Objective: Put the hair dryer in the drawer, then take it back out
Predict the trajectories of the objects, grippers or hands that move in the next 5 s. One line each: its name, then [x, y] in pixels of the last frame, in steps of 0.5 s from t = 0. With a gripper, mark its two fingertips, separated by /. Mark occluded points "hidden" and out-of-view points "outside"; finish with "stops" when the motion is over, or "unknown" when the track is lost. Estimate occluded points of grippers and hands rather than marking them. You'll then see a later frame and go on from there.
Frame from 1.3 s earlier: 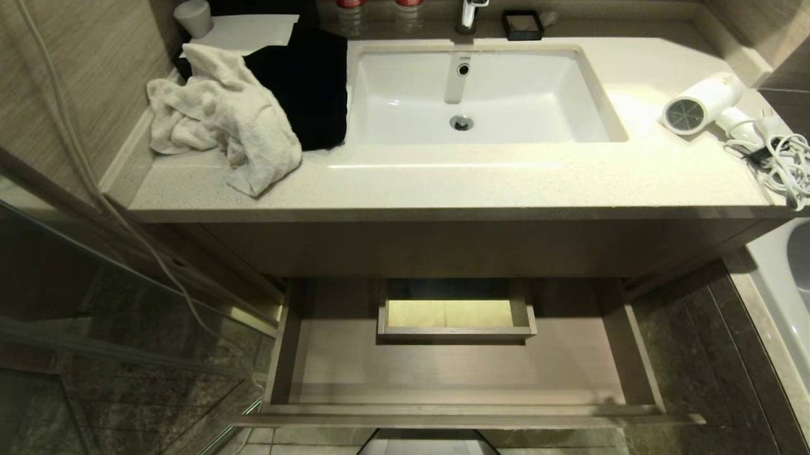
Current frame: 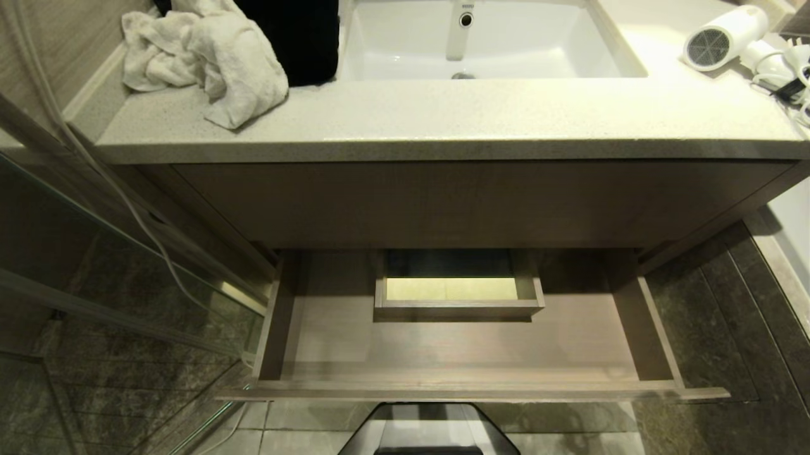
wooden vanity drawer: [463, 320] [466, 312] [470, 315] [476, 322] [476, 326] [476, 326] [476, 326] [476, 326] [476, 326] [475, 319] [469, 275]
robot's right gripper: outside outside outside outside outside outside outside outside outside [767, 412]/[768, 412] [748, 320]/[749, 319]

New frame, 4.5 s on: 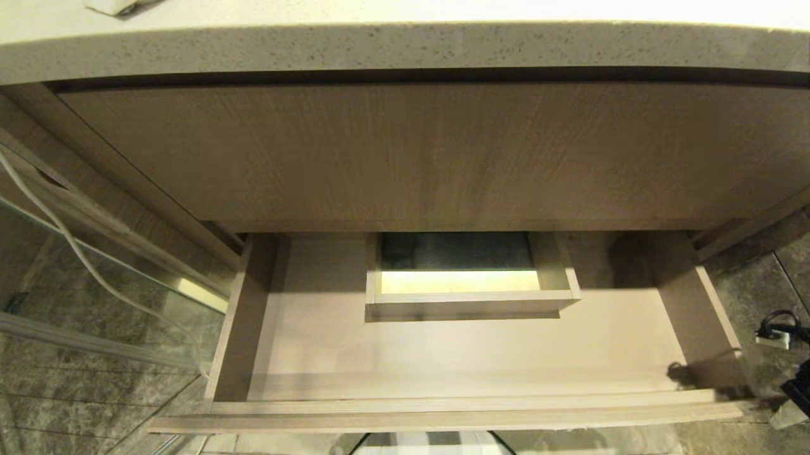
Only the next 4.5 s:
wooden vanity drawer: [476, 322] [469, 277] [467, 246] [467, 242] stops
robot's right gripper: [768, 419]/[769, 418] [749, 327]/[750, 327] [751, 284]/[752, 284] [760, 283]/[761, 282] [796, 267]/[798, 267] outside outside outside outside outside

